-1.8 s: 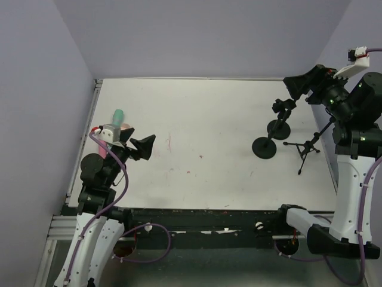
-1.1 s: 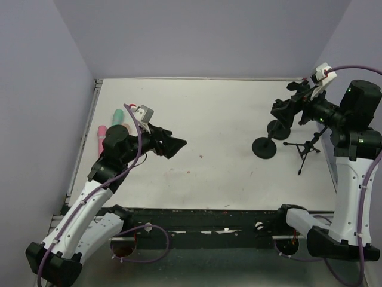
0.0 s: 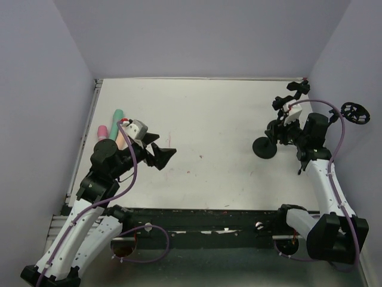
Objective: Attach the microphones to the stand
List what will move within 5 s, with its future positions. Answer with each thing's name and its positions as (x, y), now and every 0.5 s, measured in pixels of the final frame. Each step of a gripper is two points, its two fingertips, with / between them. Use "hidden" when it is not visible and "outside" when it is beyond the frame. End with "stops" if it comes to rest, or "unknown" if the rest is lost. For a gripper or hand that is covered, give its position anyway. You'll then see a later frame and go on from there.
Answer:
short black round-base microphone stand: (272, 131) (248, 135) (224, 139) (203, 142) stops
robot's left gripper: (161, 136)/(176, 149) (162, 137)/(177, 149) (161, 138)/(176, 151) (161, 137)/(176, 151) (163, 137)/(178, 151) (165, 136)/(180, 147) (128, 118)/(146, 118) (118, 133)/(131, 132) (114, 140)/(128, 139) (119, 140)/(130, 139) (119, 140)/(131, 139)
robot's right gripper: (266, 131)/(280, 124) (267, 124)/(268, 123) (221, 126)/(221, 125) (199, 136)/(200, 133) (213, 146)/(215, 130) (225, 156)/(226, 137) (224, 152)/(227, 135) (225, 153)/(227, 136) (225, 155)/(227, 139) stops

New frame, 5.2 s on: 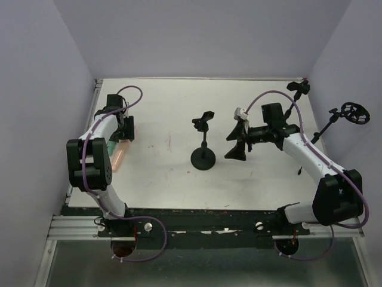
peach microphone: (122, 148) (123, 147) (125, 147) (127, 147) (133, 148) (141, 149) (143, 149) (147, 131) (162, 104) (189, 88) (216, 72)
robot's left gripper: (120, 140)/(131, 140) (128, 141)/(139, 141) (125, 140)/(138, 140) (122, 145)/(134, 145) (127, 145)/(135, 145) (138, 148)/(148, 149) (140, 151)/(146, 152) (145, 132)/(151, 132) (161, 95)/(167, 98) (210, 73)/(215, 76) (227, 73)/(233, 76)
robot's right gripper: (225, 156)/(227, 139) (225, 156)/(227, 139) (225, 156)/(227, 140) (225, 157)/(227, 141) (225, 156)/(227, 140) (225, 157)/(227, 140) (225, 157)/(227, 140) (227, 151)/(230, 133) (225, 125)/(226, 104) (220, 116)/(217, 100) (221, 114)/(218, 104)

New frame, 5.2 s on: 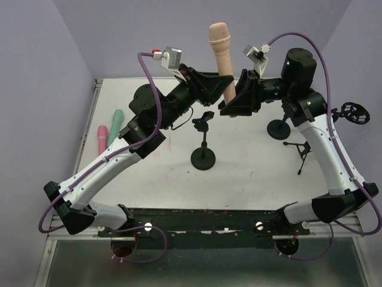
peach microphone: (225, 67) (225, 76) (224, 86) (224, 89) (223, 90) (221, 89) (221, 88) (223, 92) (225, 98) (227, 104) (227, 105)
robot's left gripper: (226, 74)/(232, 76) (208, 83)/(223, 95) (209, 87)/(221, 100) (227, 90)/(235, 98) (232, 89)/(237, 93) (228, 89)/(232, 93) (222, 88)/(231, 97) (179, 117)/(192, 137) (185, 126)/(197, 144) (190, 117)/(202, 135) (195, 114)/(206, 131)
robot's right gripper: (220, 112)/(218, 107) (224, 116)/(223, 109) (228, 125)/(228, 117) (228, 127)/(227, 118) (228, 128)/(227, 120) (230, 126)/(226, 117) (230, 125)/(228, 118) (230, 124)/(229, 116) (235, 128)/(235, 121) (236, 133)/(236, 126) (236, 133)/(235, 126)

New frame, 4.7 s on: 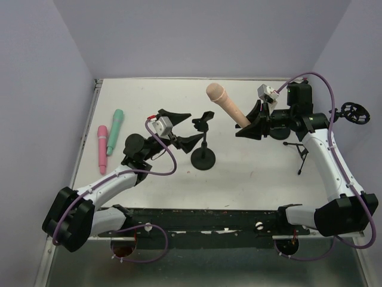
peach microphone: (227, 105) (227, 105) (227, 105) (227, 105) (226, 105) (223, 100) (219, 102) (215, 107) (212, 113) stops
robot's left gripper: (192, 115)/(204, 133) (197, 115)/(206, 128) (198, 117)/(207, 133) (199, 118)/(207, 132) (201, 120)/(206, 130) (198, 117)/(207, 133) (201, 123)/(204, 129) (202, 125)/(204, 128) (202, 125)/(204, 130) (194, 118)/(204, 137) (184, 140)/(194, 155)
robot's right gripper: (236, 133)/(236, 126) (236, 133)/(235, 126) (236, 133)/(235, 126) (235, 133)/(235, 126) (235, 133)/(234, 126) (233, 121)/(232, 113) (230, 124)/(230, 117) (224, 129)/(222, 122) (220, 134)/(218, 127) (221, 140)/(216, 123) (232, 135)/(234, 113)

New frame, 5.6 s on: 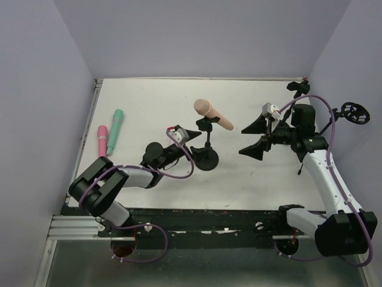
short black round-base microphone stand: (207, 145) (190, 128) (173, 111) (156, 93) (150, 87) (148, 91) stops
peach microphone: (213, 114) (193, 95) (172, 76) (152, 57) (146, 49) (142, 56) stops
robot's left gripper: (202, 133)/(212, 146) (209, 130)/(214, 138) (209, 129)/(209, 129) (159, 82)/(159, 82) (150, 74)/(150, 74) (144, 79)/(151, 81) (132, 87)/(149, 92) (125, 95)/(144, 99) (143, 126)/(159, 132) (143, 131)/(160, 139) (143, 131)/(160, 138)
robot's right gripper: (239, 150)/(242, 131) (239, 151)/(240, 132) (240, 151)/(242, 132) (240, 151)/(241, 133) (239, 153)/(240, 137) (239, 154)/(240, 137) (241, 154)/(241, 136) (246, 136)/(253, 118) (278, 98)/(300, 98) (288, 101)/(308, 102) (288, 101)/(305, 101)

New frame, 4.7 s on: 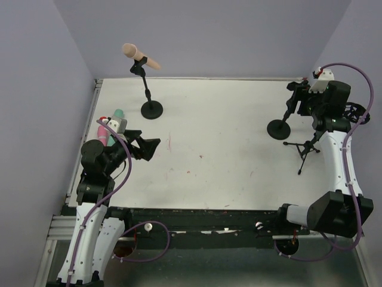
tall black round-base microphone stand: (287, 113) (287, 113) (286, 113) (265, 117) (231, 134) (224, 146) (225, 148) stops
robot's left gripper: (143, 131)/(160, 138) (143, 131)/(160, 138) (143, 131)/(160, 138) (143, 131)/(160, 138) (139, 129)/(157, 135) (150, 131)/(164, 140) (182, 144)/(192, 161) (212, 143)/(226, 156) (223, 133)/(235, 140) (231, 134)/(233, 135) (224, 138)/(224, 138)
robot's right gripper: (288, 102)/(306, 102) (288, 100)/(304, 100) (292, 95)/(300, 95) (270, 98)/(275, 96) (225, 115)/(228, 112) (225, 136)/(228, 126) (238, 147)/(245, 127) (247, 139)/(258, 123) stops

